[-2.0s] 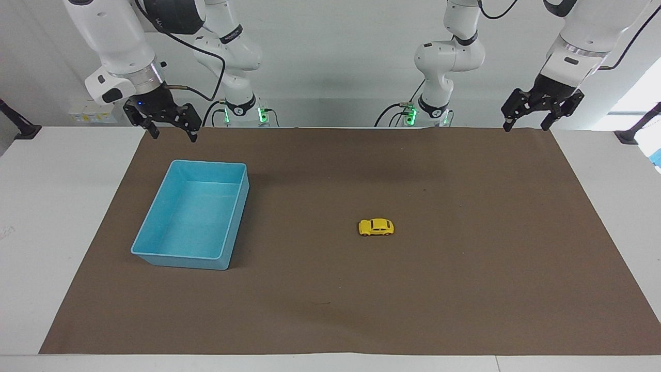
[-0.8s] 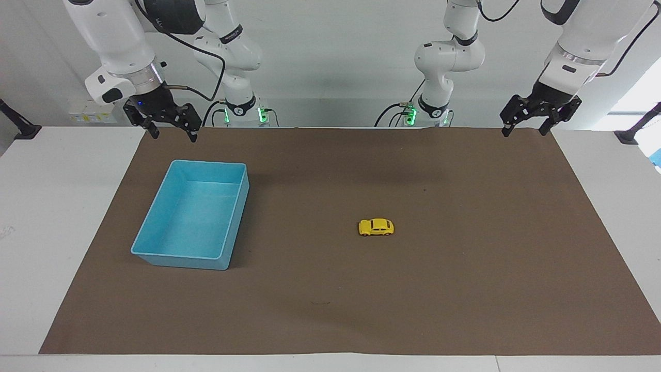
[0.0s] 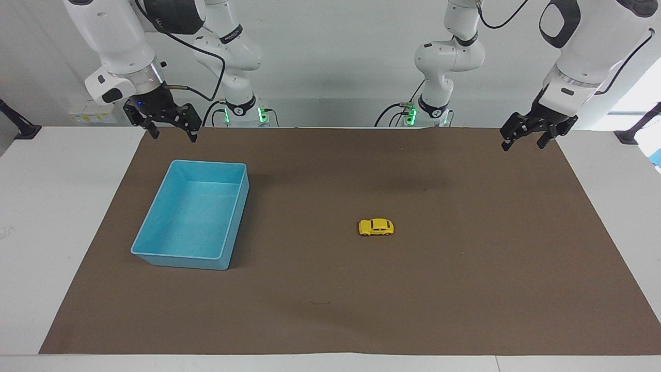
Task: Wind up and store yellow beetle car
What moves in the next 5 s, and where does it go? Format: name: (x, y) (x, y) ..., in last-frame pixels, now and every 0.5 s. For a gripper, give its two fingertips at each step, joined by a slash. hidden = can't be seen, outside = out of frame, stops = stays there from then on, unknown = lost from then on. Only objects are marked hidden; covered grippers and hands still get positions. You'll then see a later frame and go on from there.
yellow toy beetle car: (376, 226) (376, 226) (376, 226) (376, 226) (376, 226) (376, 226) (376, 226) (376, 227) (377, 227) (379, 225) (400, 227)
robot's left gripper: (508, 154)/(538, 148) (512, 166)/(531, 150) (518, 184)/(518, 160) (505, 205)/(495, 179) (463, 227)/(454, 201) (421, 237)/(412, 210) (396, 237)/(387, 211) (384, 241)/(377, 216) (376, 232)/(374, 221) (384, 232)/(382, 221) (411, 235)/(409, 223)

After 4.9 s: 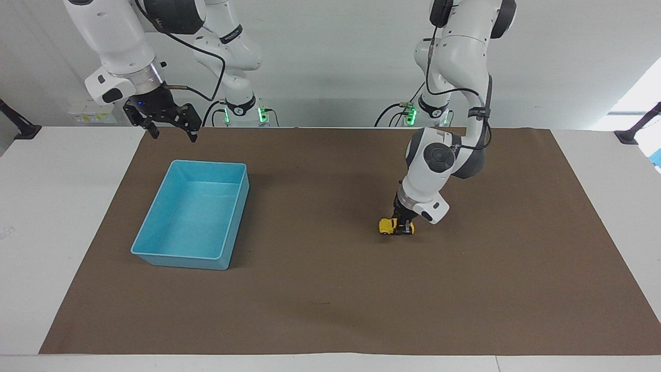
yellow toy beetle car: (397, 226) (410, 228) (393, 225) (322, 220) (261, 216) stops
robot's left gripper: (404, 234)/(402, 222) (417, 235)/(415, 223) (423, 237)/(418, 211) (426, 234)/(420, 207) (429, 236)/(424, 209) (439, 238)/(432, 210) (454, 231)/(452, 204) (469, 216)/(477, 194) (477, 204)/(499, 191) (487, 192)/(518, 188) (499, 170)/(533, 168)
robot's right gripper: (158, 136)/(193, 139) (158, 136)/(193, 139) (158, 136)/(193, 139) (158, 136)/(193, 139) (158, 136)/(193, 139) (158, 136)/(193, 139) (158, 136)/(193, 139) (158, 136)/(194, 139) (173, 146)/(208, 148) (199, 164)/(231, 169) (226, 174)/(253, 183)

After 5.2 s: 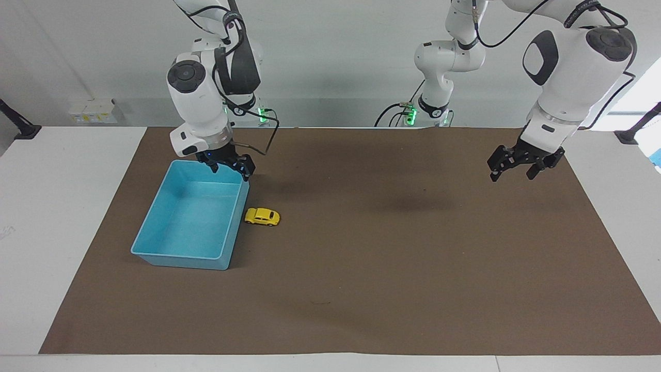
yellow toy beetle car: (262, 216) (262, 216) (262, 216) (262, 216) (262, 216) (262, 218) (263, 220) (264, 221) (262, 215) (256, 201) (253, 198)
robot's left gripper: (503, 158)/(538, 156) (503, 144)/(540, 143) (507, 140)/(543, 140) (514, 139)/(550, 139) (512, 140)/(547, 139) (509, 140)/(545, 140) (510, 139)/(545, 139) (511, 135)/(547, 135) stops
robot's right gripper: (235, 174)/(259, 188) (259, 181)/(272, 202) (270, 192)/(273, 215) (269, 195)/(272, 219) (267, 205)/(267, 229) (264, 210)/(264, 234) (264, 218)/(264, 229) (265, 215)/(265, 228) (262, 207)/(261, 220) (256, 194)/(256, 207) (246, 191)/(250, 203)

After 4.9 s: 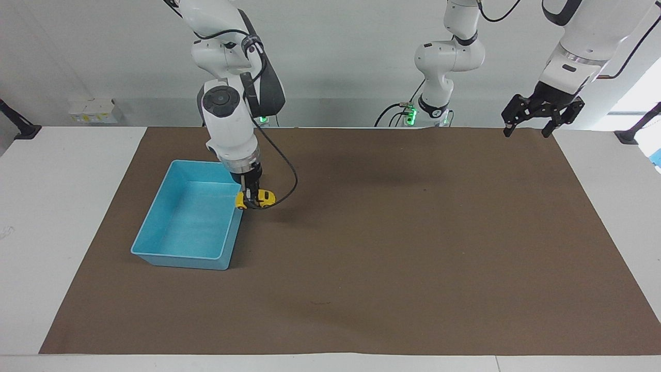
yellow toy beetle car: (255, 198) (238, 196) (195, 198) (182, 193) (185, 195) (194, 205) (201, 212) (205, 214) stops
robot's left gripper: (507, 134)/(543, 134) (503, 133)/(539, 133) (502, 132)/(538, 133) (502, 132)/(537, 133) (500, 132)/(536, 133) (497, 132)/(533, 133) (492, 131)/(528, 133) (492, 131)/(528, 133) (498, 132)/(534, 133) stops
robot's right gripper: (250, 191)/(253, 203) (219, 194)/(225, 206) (193, 193)/(203, 202) (179, 186)/(193, 190) (183, 191)/(198, 192) (191, 201)/(205, 202) (196, 208)/(210, 209) (200, 210)/(213, 211) (196, 209)/(217, 210) (183, 205)/(211, 207) (181, 197)/(212, 198)

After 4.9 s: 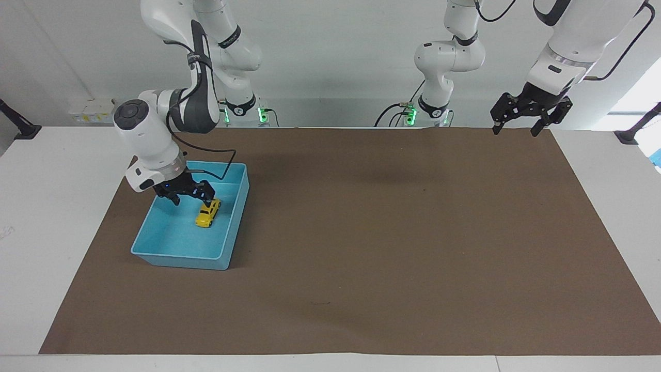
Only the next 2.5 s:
robot's right gripper: (177, 200)/(207, 201) (184, 185)/(217, 185) (174, 160)/(209, 160) (165, 138)/(202, 139) stops

